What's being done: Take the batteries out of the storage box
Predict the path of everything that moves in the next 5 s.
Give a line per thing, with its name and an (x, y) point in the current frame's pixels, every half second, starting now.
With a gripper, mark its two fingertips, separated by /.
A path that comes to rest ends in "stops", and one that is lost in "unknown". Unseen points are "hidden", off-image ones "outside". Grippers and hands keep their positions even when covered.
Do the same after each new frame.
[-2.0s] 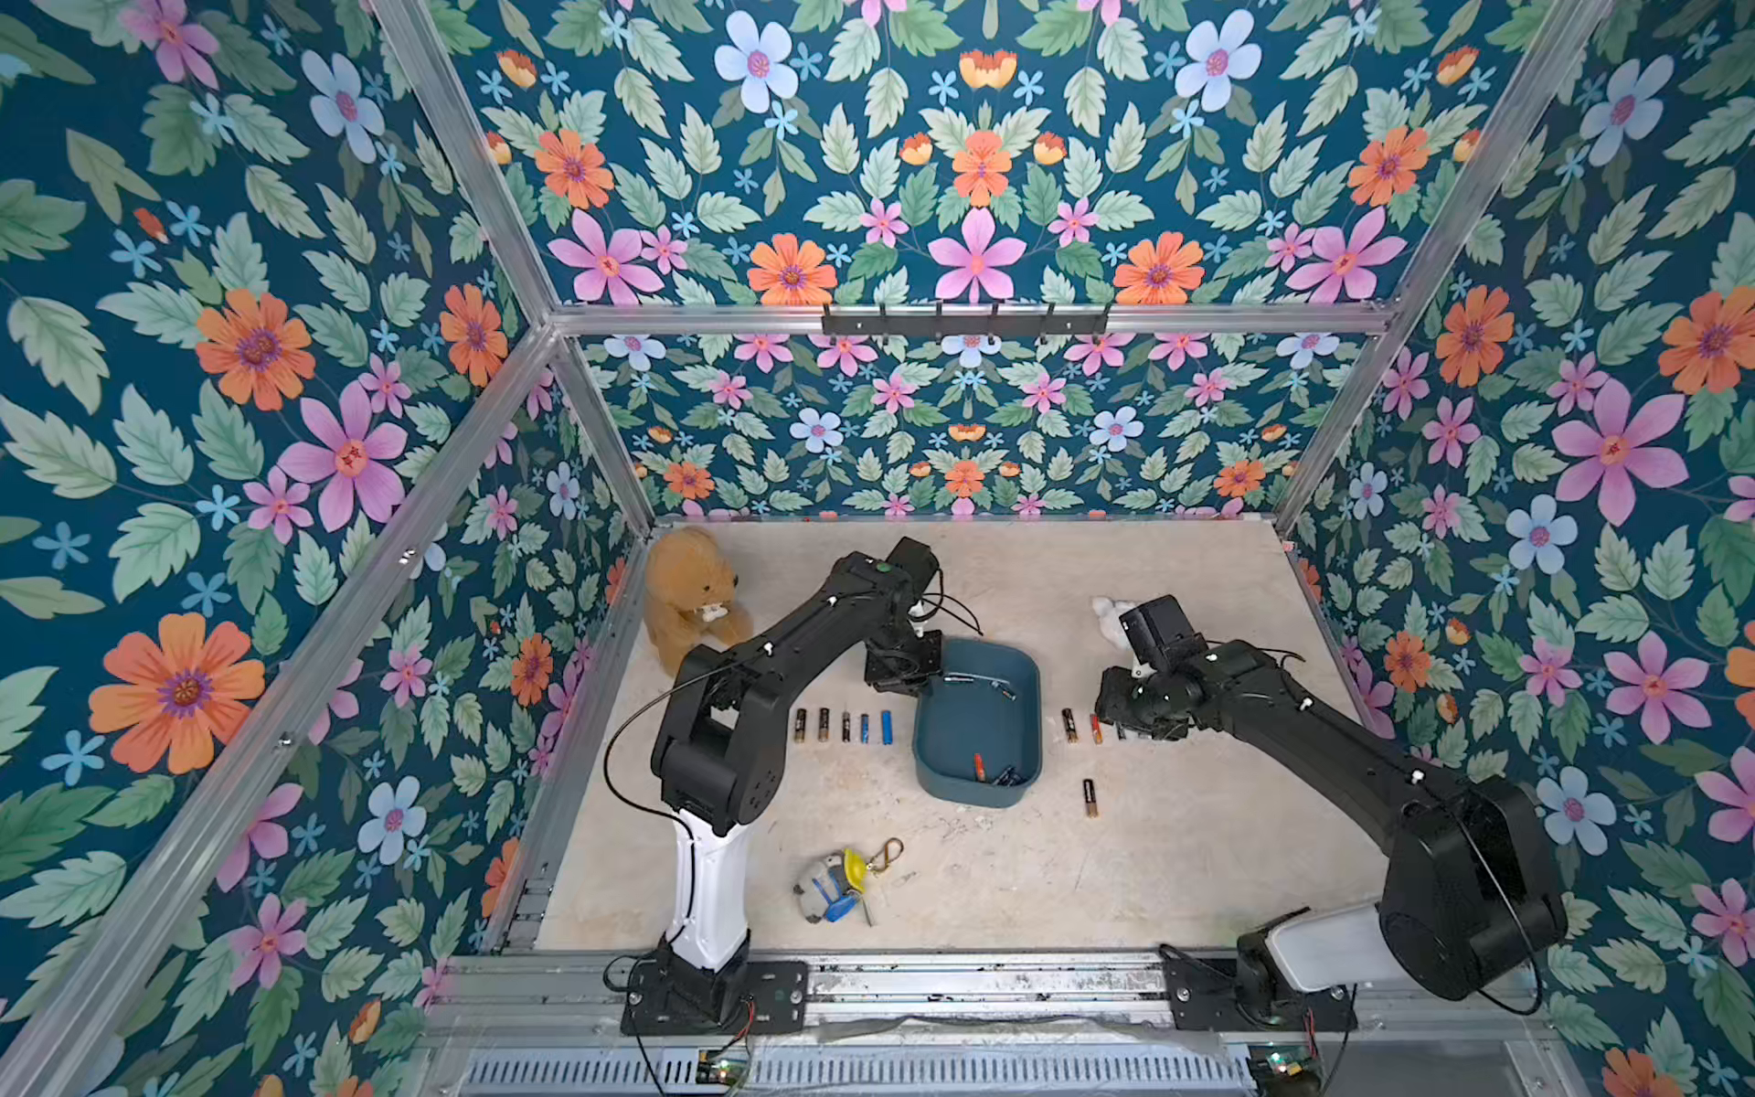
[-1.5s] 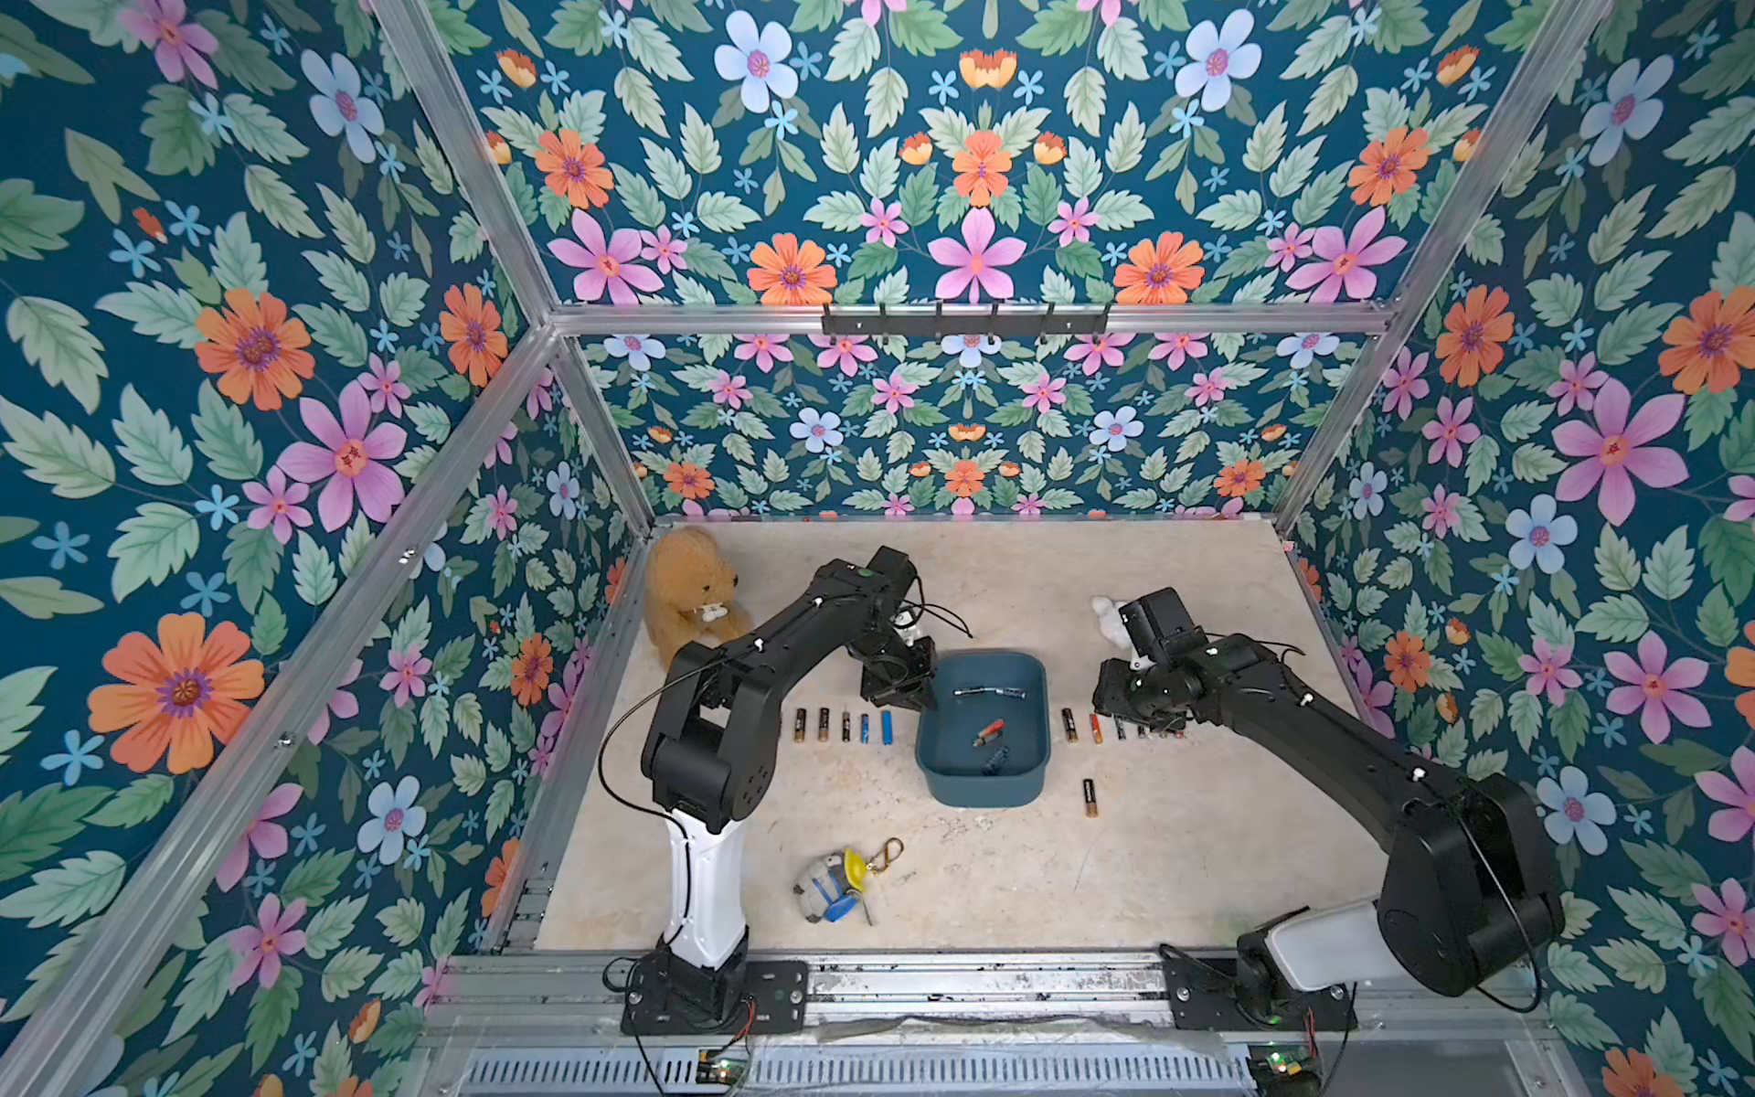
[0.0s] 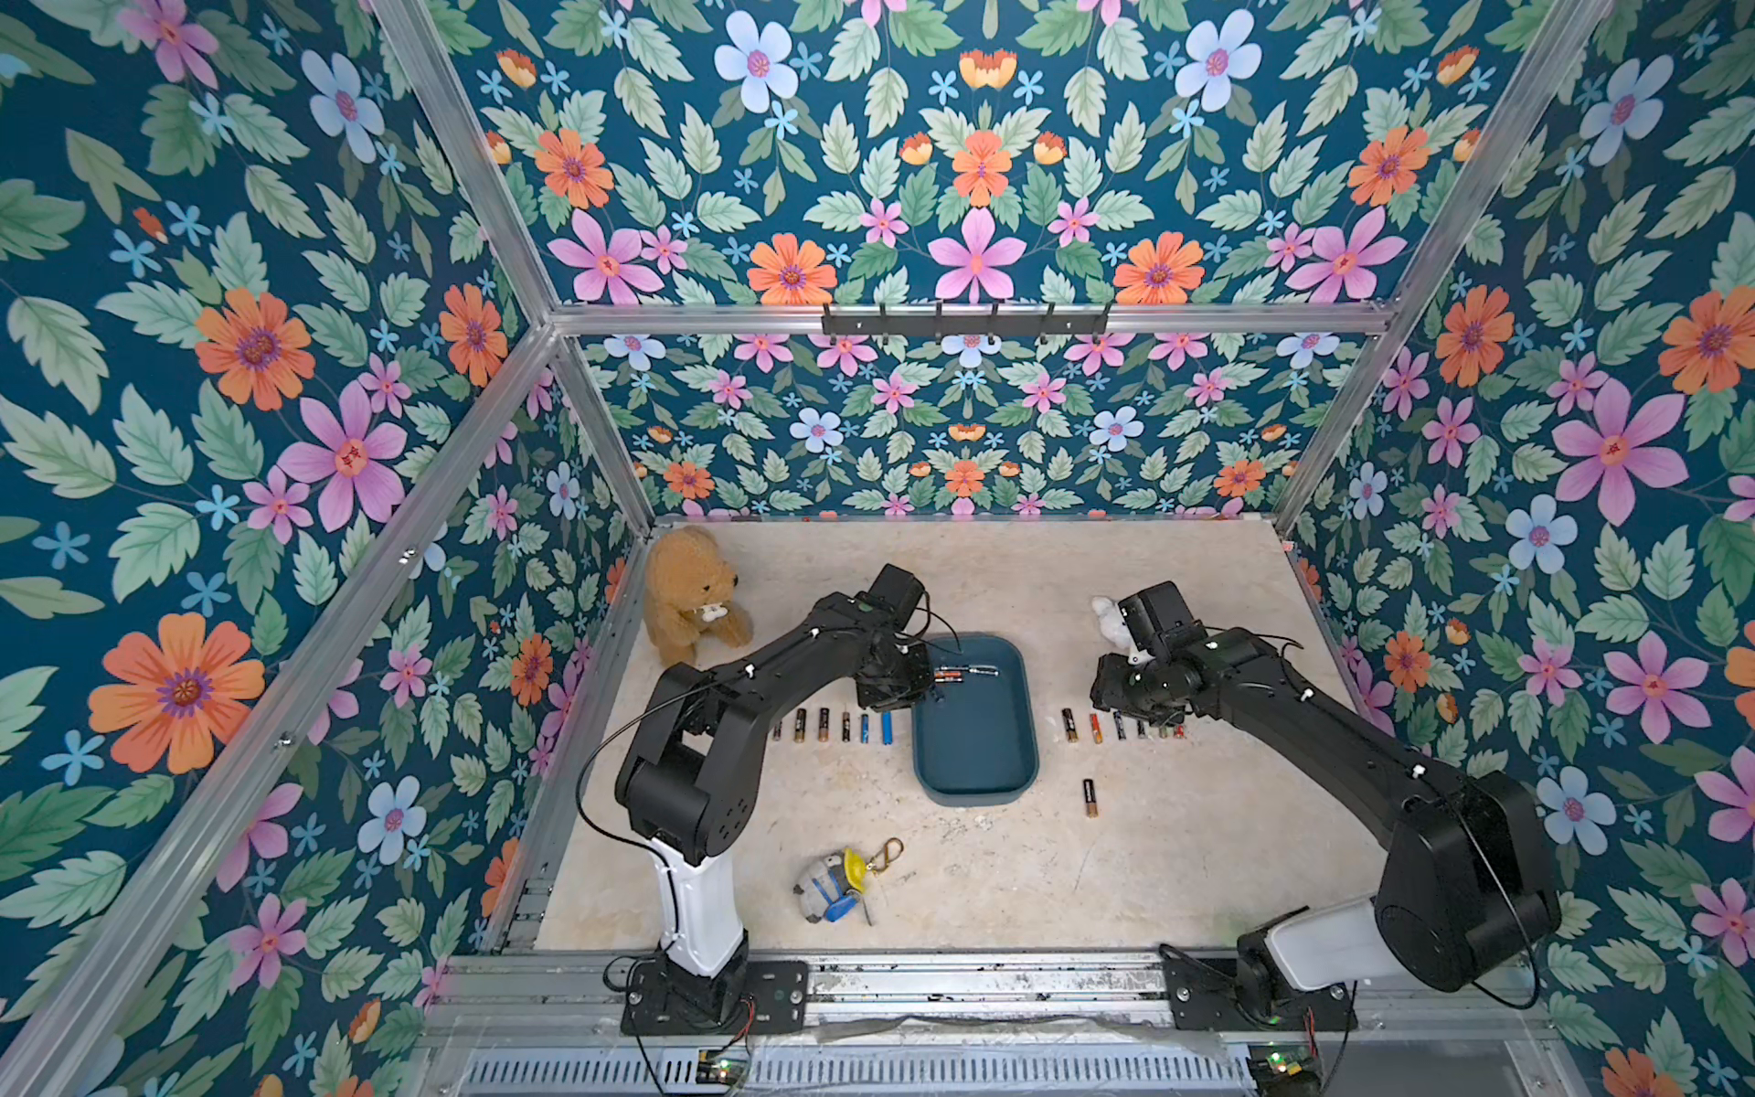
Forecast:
left gripper: (902, 702)/(921, 702) (889, 669)/(911, 666) (830, 679)/(849, 674) (800, 706)/(819, 700) (798, 715)/(817, 710) (798, 721)/(817, 715) (798, 724)/(817, 718) (801, 720)/(821, 714) (803, 714)/(822, 709) stops
right gripper: (1108, 710)/(1127, 716) (1077, 685)/(1096, 690) (993, 673)/(1012, 670) (949, 685)/(968, 679) (944, 688)/(960, 680) (941, 688)/(955, 680) (946, 688)/(954, 683) (966, 706)/(974, 703) (991, 716)/(999, 715) (1044, 723)/(1053, 723) (1101, 768)/(1110, 768)

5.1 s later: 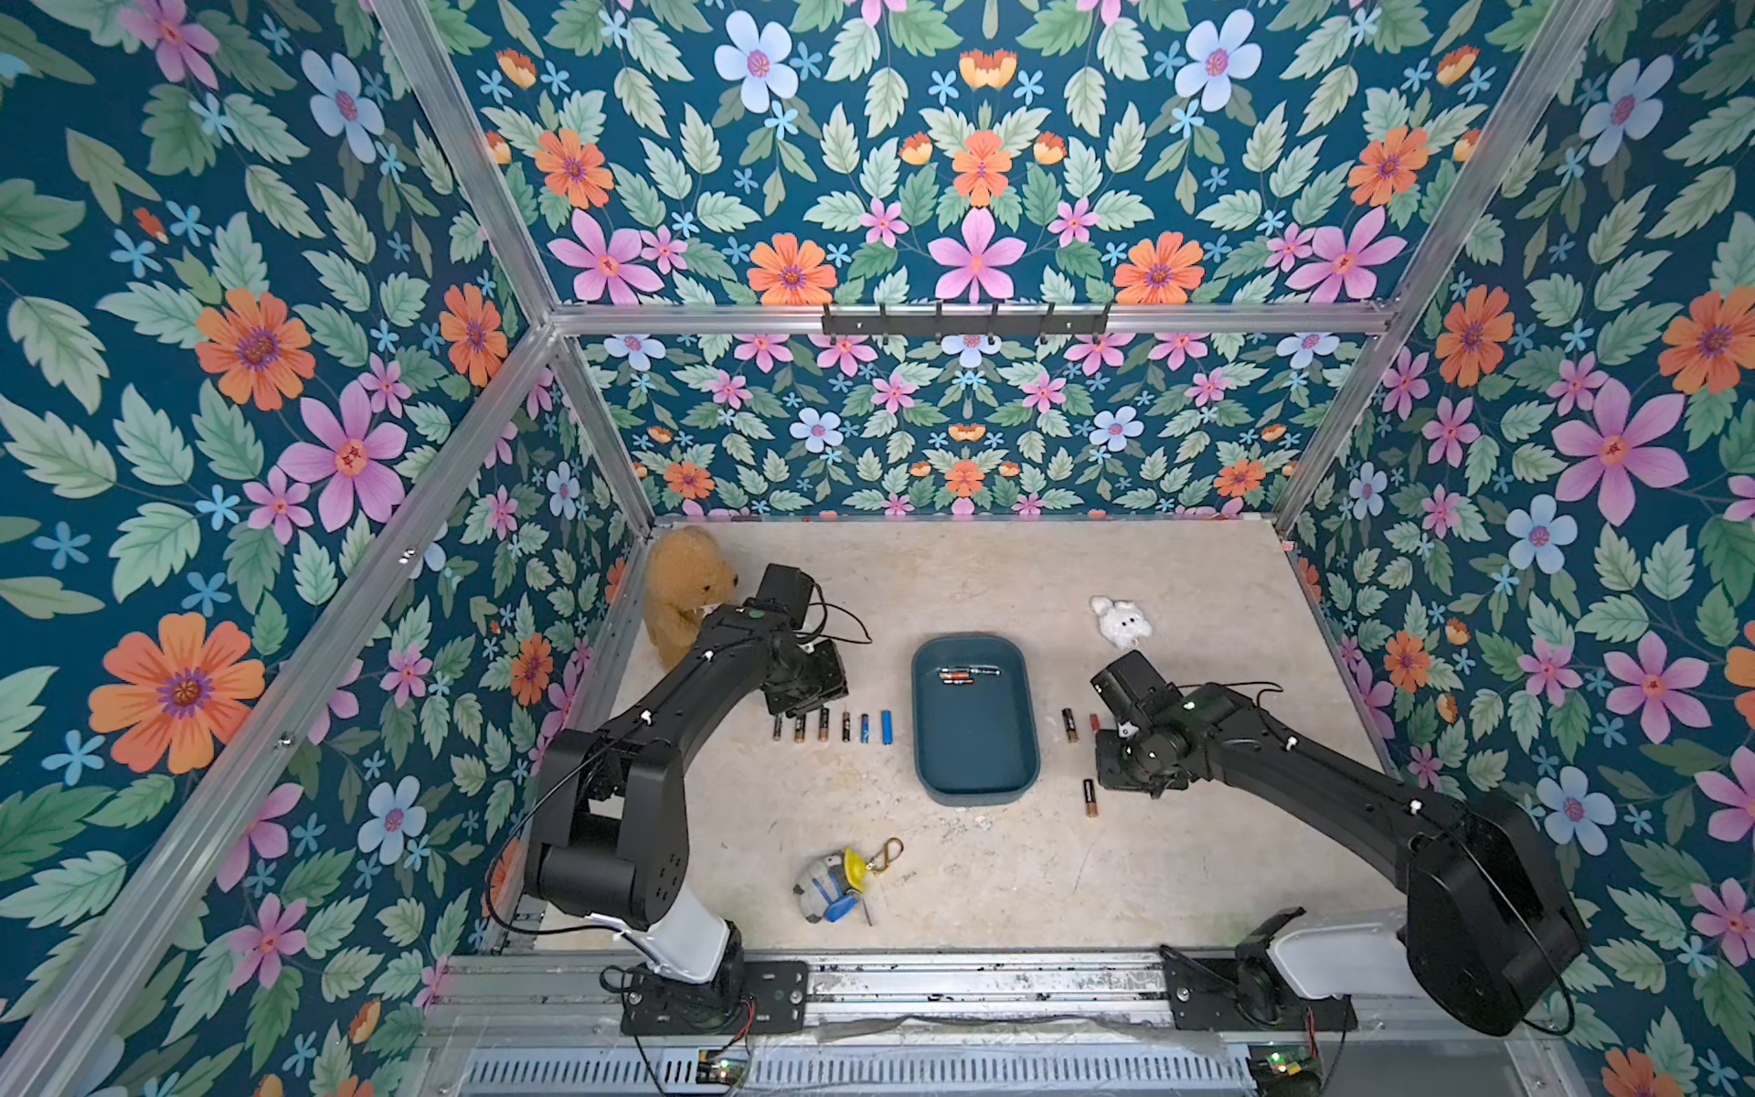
left gripper: (806, 705)/(825, 699) (809, 705)/(828, 699) (809, 707)/(828, 702) (809, 708)/(828, 703) (809, 711)/(828, 705) (809, 712)/(828, 707) (816, 697)/(835, 691) (863, 666)/(882, 662) (930, 665)/(947, 666) (946, 678)/(961, 683) (947, 682)/(960, 689)
right gripper: (1116, 784)/(1124, 784) (1113, 795)/(1122, 795) (1111, 798)/(1119, 798) (1111, 798)/(1119, 798) (1110, 799)/(1120, 799) (1108, 800)/(1124, 800) (1107, 790)/(1123, 791) (1105, 765)/(1122, 768) (1110, 743)/(1127, 746) stops

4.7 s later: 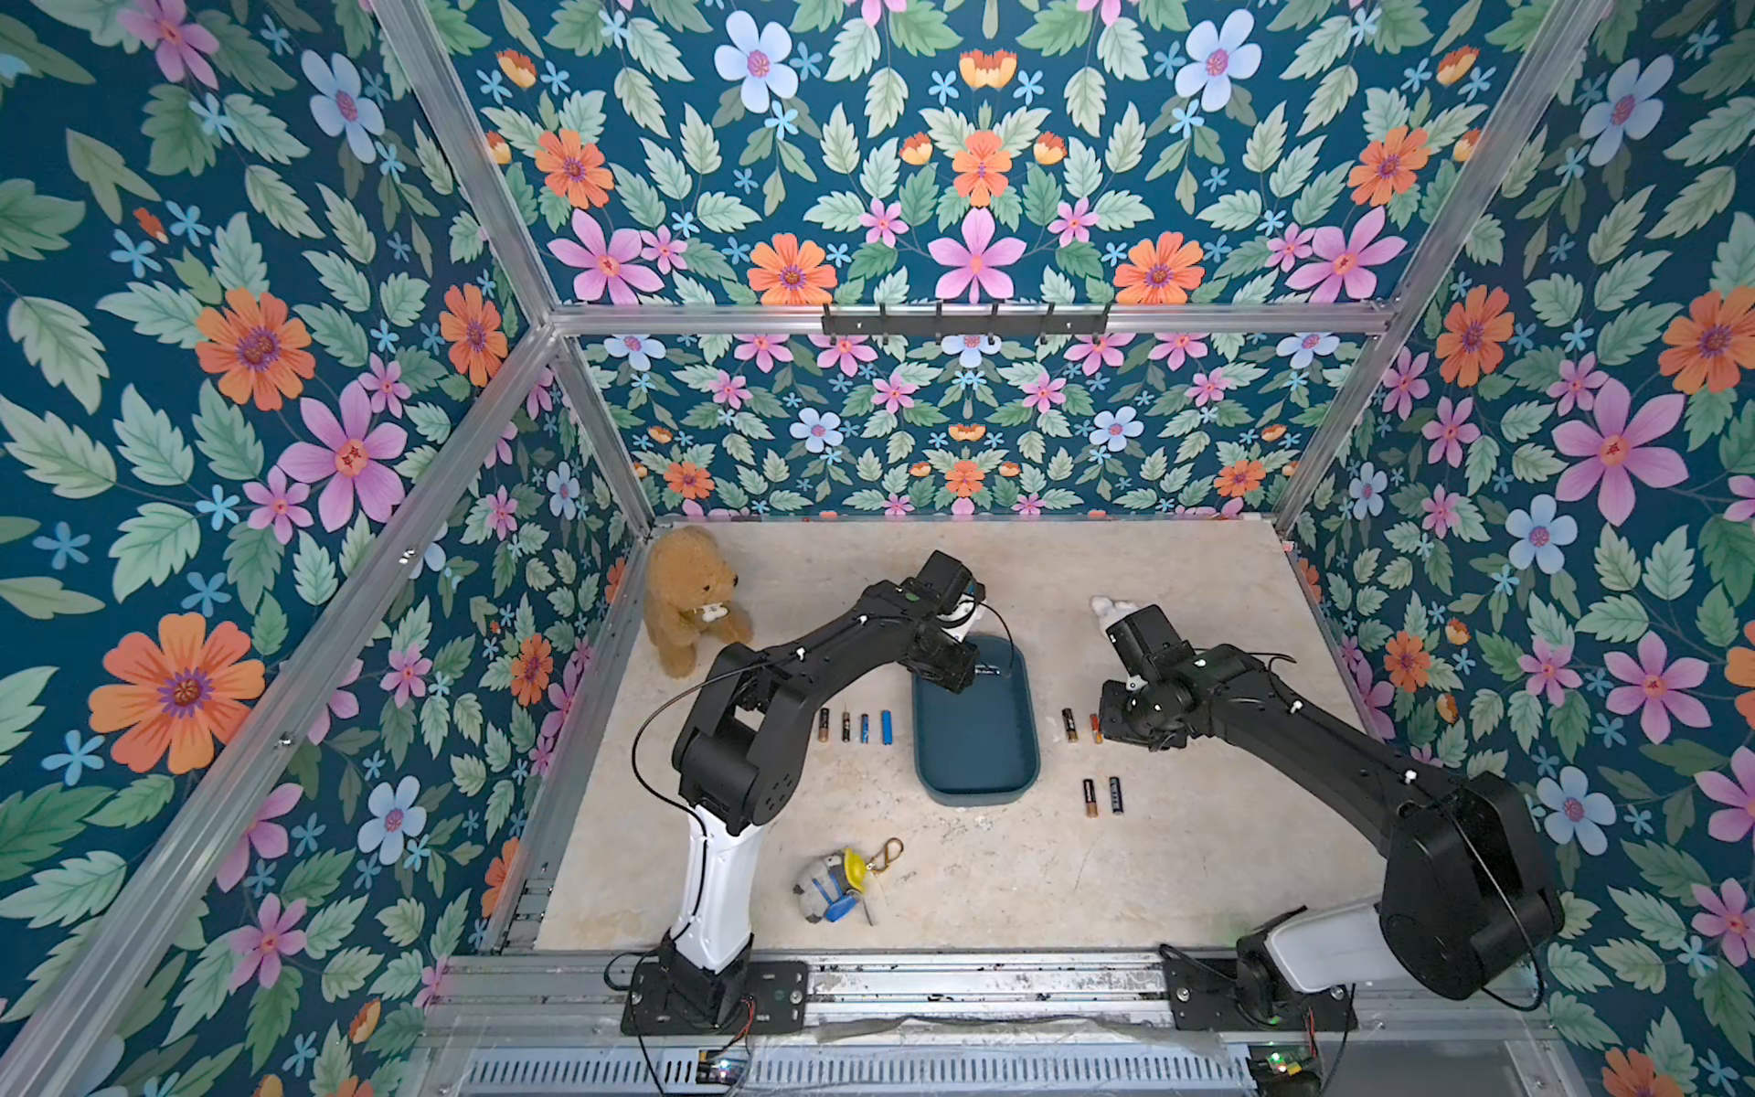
left gripper: (946, 683)/(960, 688) (947, 682)/(961, 690) (948, 681)/(962, 691) (950, 681)/(961, 690) (952, 683)/(960, 688) (953, 685)/(962, 690) (943, 683)/(952, 686) (889, 743)/(897, 745) (867, 779)/(875, 781) (874, 789)/(882, 789) (879, 789)/(887, 789)
right gripper: (1116, 740)/(1133, 743) (1117, 743)/(1134, 745) (1118, 745)/(1135, 748) (1120, 748)/(1136, 751) (1122, 751)/(1138, 754) (1116, 748)/(1132, 752) (1105, 740)/(1122, 746) (1086, 707)/(1103, 714) (1062, 688)/(1078, 695) (1042, 680)/(1058, 684) (1033, 672)/(1049, 675)

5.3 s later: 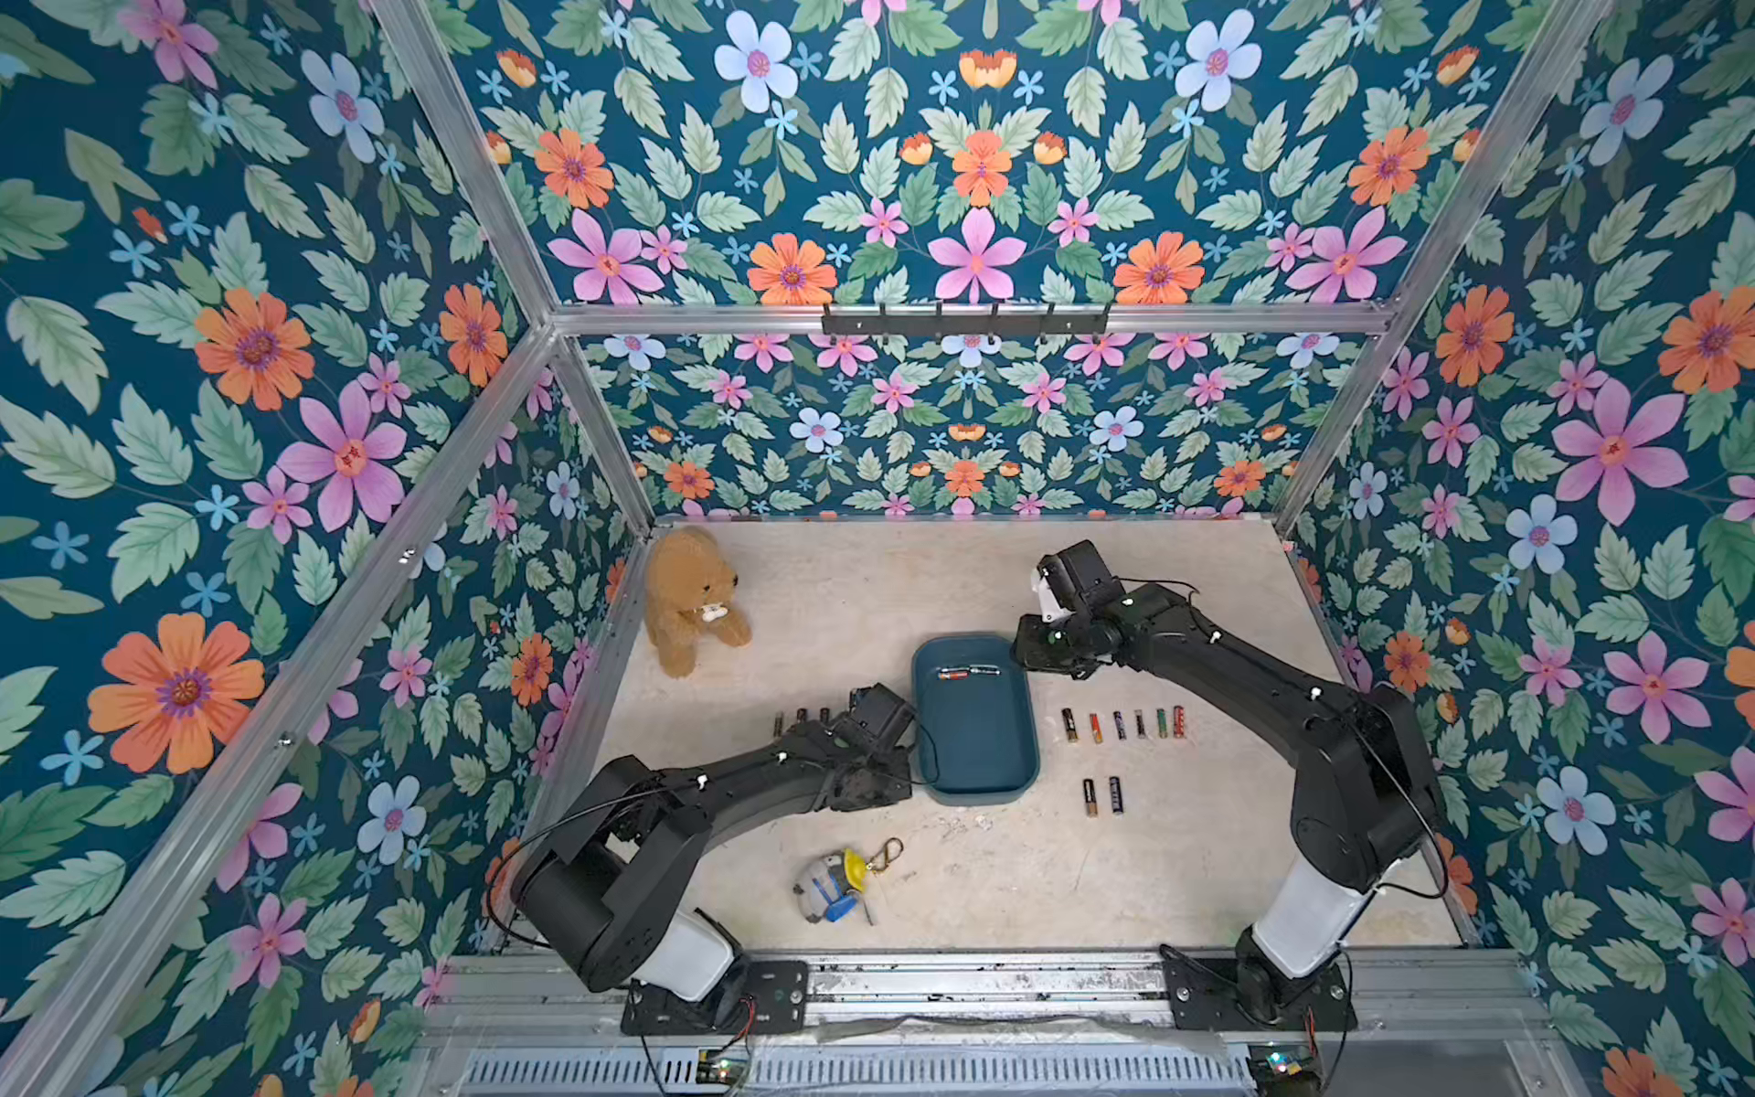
left gripper: (880, 787)/(888, 787) (880, 787)/(888, 787) (880, 787)/(888, 787) (877, 789)/(890, 789) (875, 790)/(891, 790) (875, 790)/(891, 790) (877, 782)/(894, 782) (876, 765)/(893, 765) (859, 754)/(876, 754) (853, 766)/(869, 766) (853, 773)/(869, 773)
right gripper: (1028, 669)/(1045, 672) (1028, 672)/(1045, 675) (1031, 677)/(1048, 680) (1034, 679)/(1050, 682) (1034, 679)/(1050, 682) (1034, 678)/(1050, 680) (1018, 676)/(1035, 678) (996, 675)/(1012, 674) (974, 678)/(990, 672) stops

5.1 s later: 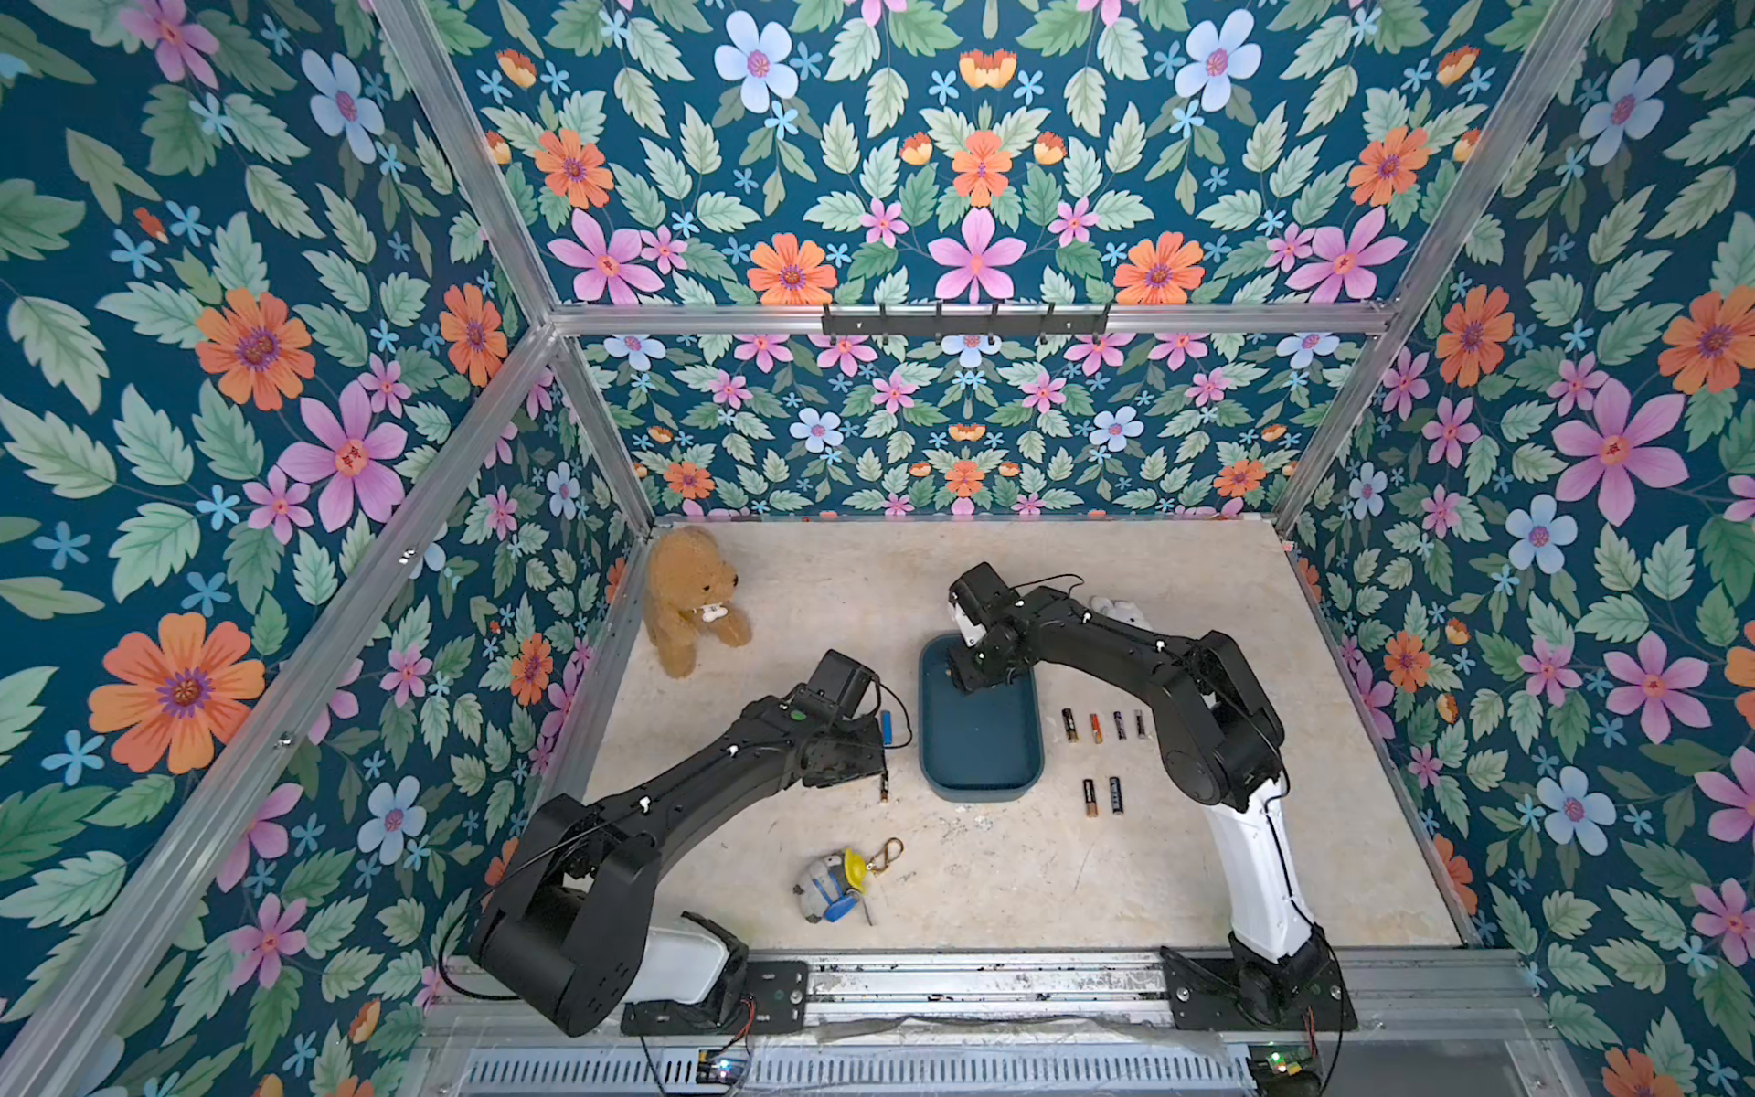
right gripper: (968, 683)/(984, 675) (973, 683)/(987, 675) (973, 682)/(987, 675) (973, 680)/(985, 675) (976, 683)/(984, 677) (981, 684)/(989, 679) (986, 685)/(994, 681) (994, 686)/(1002, 684) (1031, 697)/(1039, 697) (1094, 731)/(1103, 731) (1133, 778)/(1141, 778)

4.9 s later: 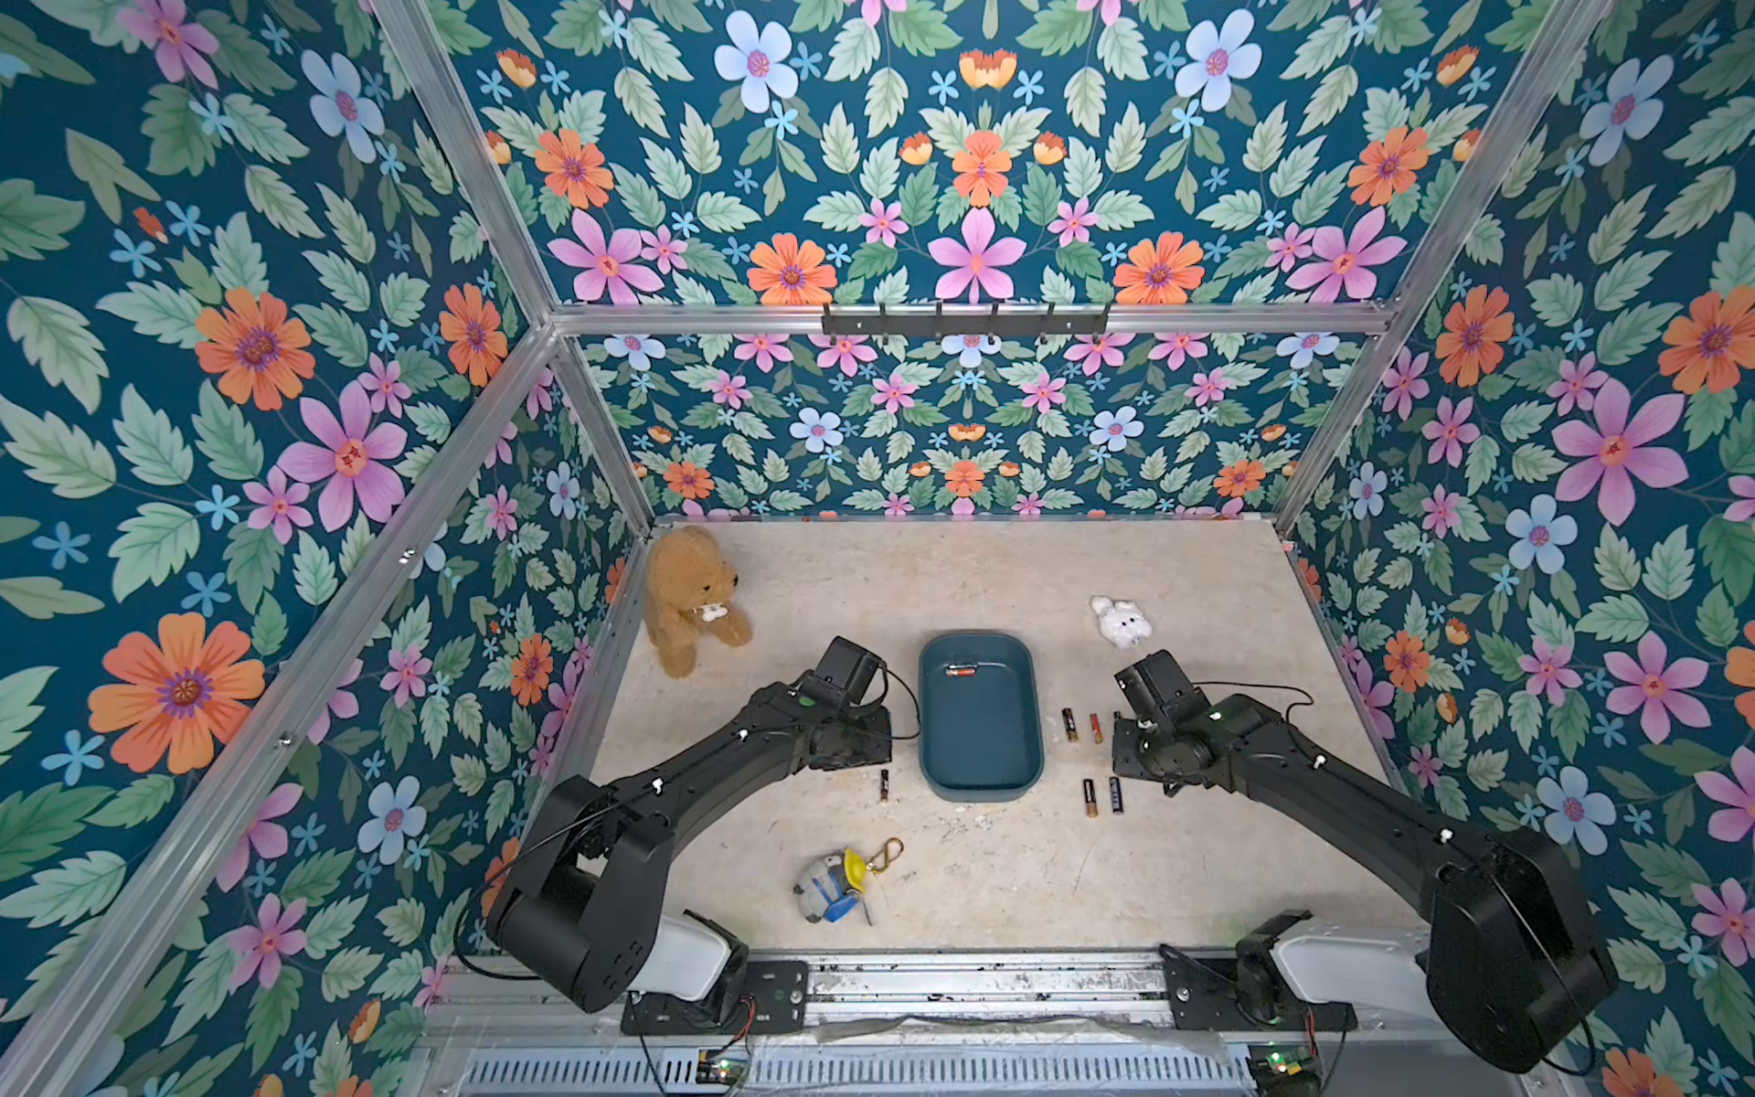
left gripper: (861, 760)/(877, 760) (861, 762)/(877, 762) (861, 762)/(877, 762) (861, 762)/(877, 762) (862, 760)/(878, 760) (867, 745)/(883, 745) (896, 713)/(912, 715) (935, 680)/(952, 686) (946, 683)/(961, 690) stops
right gripper: (1133, 776)/(1141, 776) (1133, 789)/(1141, 789) (1133, 795)/(1142, 795) (1135, 795)/(1144, 795) (1135, 795)/(1145, 795) (1132, 793)/(1148, 793) (1126, 763)/(1142, 764) (1119, 724)/(1135, 727) stops

